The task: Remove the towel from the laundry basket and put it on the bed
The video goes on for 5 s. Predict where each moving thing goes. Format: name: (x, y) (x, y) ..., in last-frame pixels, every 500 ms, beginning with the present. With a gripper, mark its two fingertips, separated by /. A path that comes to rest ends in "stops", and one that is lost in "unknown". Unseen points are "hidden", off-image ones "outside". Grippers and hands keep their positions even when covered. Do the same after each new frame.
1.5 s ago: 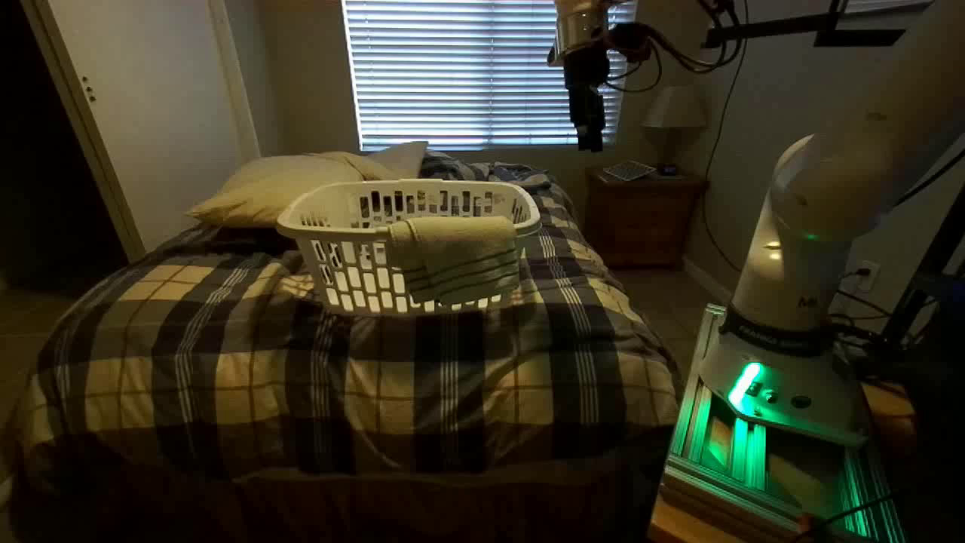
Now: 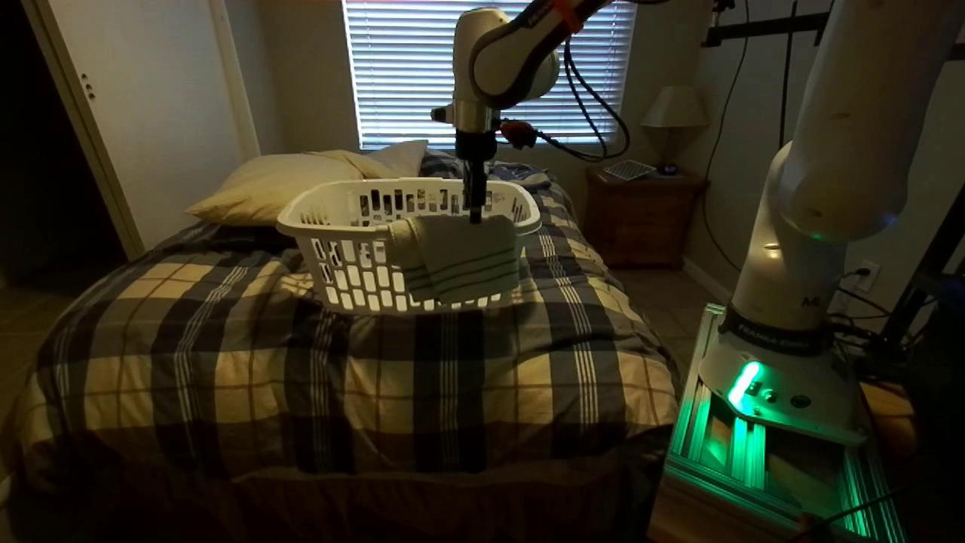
striped light towel: (454, 258) (454, 258) (458, 240) (464, 218) (478, 196) (527, 178) (570, 187) (588, 219) (606, 251) (605, 272) (585, 278)
gripper: (471, 207)/(476, 222) (466, 222)/(469, 229) (468, 219)/(469, 221) (469, 193)/(470, 194) (495, 162)/(496, 162) (547, 136)/(547, 135) (590, 149)/(590, 146) (620, 187)/(620, 185) (624, 224)/(625, 223) (601, 242)/(601, 242) (585, 252)/(585, 253)

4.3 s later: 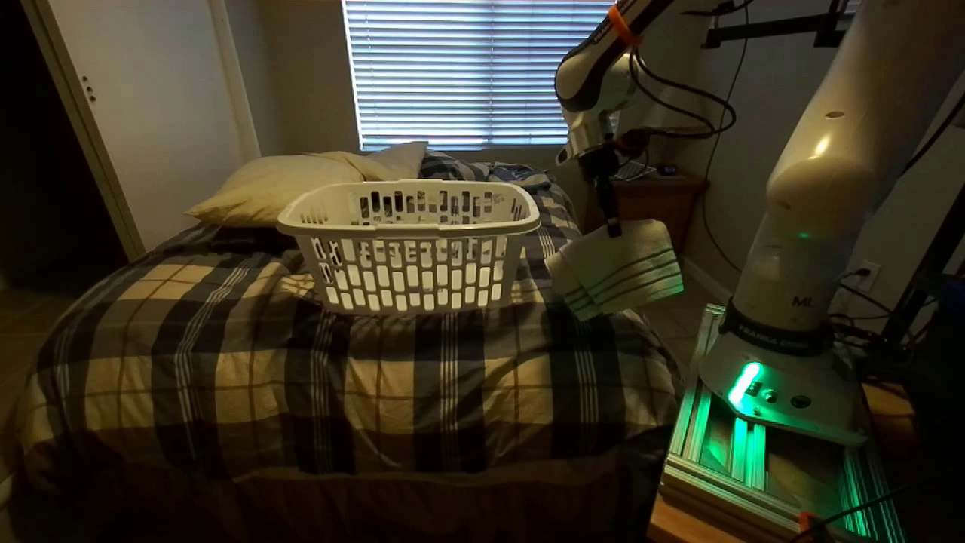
striped light towel: (615, 268) (594, 275) (580, 279) (585, 270) (577, 256) (566, 246) (561, 252) (551, 273) stops
gripper: (616, 236)/(617, 236) (591, 249)/(591, 250) (578, 251)/(579, 253) (587, 241)/(588, 243) (583, 218)/(583, 220) (575, 216)/(575, 218) (566, 223)/(566, 225) (551, 252)/(550, 257) (560, 256)/(556, 265) (564, 257)/(556, 267) (575, 242)/(559, 252)

